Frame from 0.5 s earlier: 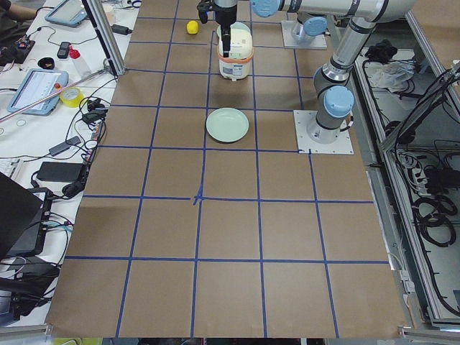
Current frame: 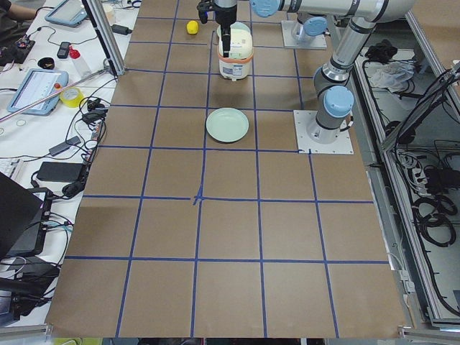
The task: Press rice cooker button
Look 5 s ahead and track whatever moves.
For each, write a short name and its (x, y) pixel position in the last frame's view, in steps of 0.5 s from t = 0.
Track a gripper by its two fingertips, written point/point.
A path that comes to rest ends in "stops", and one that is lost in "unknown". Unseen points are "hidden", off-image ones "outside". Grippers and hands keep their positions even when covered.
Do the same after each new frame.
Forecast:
right gripper: (227, 19)/(227, 18) (227, 19)/(227, 18) (227, 19)/(227, 18) (227, 19)/(227, 18) (230, 20)/(230, 19) (233, 21)/(233, 20) (236, 22)/(236, 21) (236, 25)/(236, 24) (236, 29)/(236, 27) (236, 32)/(236, 31) (234, 28)/(234, 26)

